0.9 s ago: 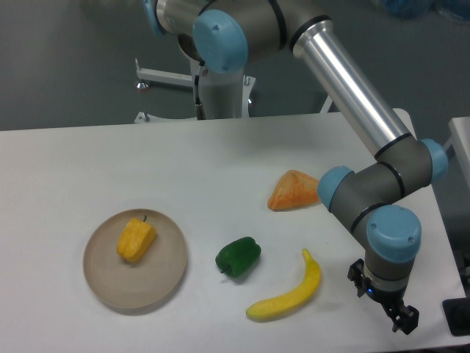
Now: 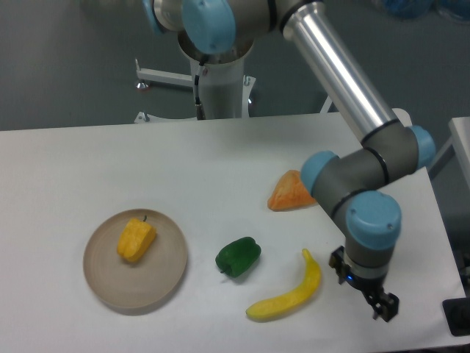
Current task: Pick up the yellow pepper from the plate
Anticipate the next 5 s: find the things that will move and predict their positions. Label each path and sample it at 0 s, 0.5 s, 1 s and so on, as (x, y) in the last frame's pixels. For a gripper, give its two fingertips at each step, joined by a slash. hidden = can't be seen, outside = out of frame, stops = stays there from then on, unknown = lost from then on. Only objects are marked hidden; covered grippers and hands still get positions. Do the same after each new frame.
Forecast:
yellow bell pepper: (137, 240) (137, 240) (137, 240) (137, 240) (137, 240) (137, 240) (137, 240) (135, 240) (156, 243) (188, 246) (206, 248)
gripper: (381, 319)/(347, 285) (329, 290)/(296, 259) (260, 257)/(226, 230) (185, 237)/(148, 220) (172, 241)/(134, 226) (156, 238)/(120, 223) (150, 236)/(115, 220) (152, 239)/(119, 223) (145, 238)/(129, 229) (176, 242)/(159, 232) (243, 246)/(227, 234)

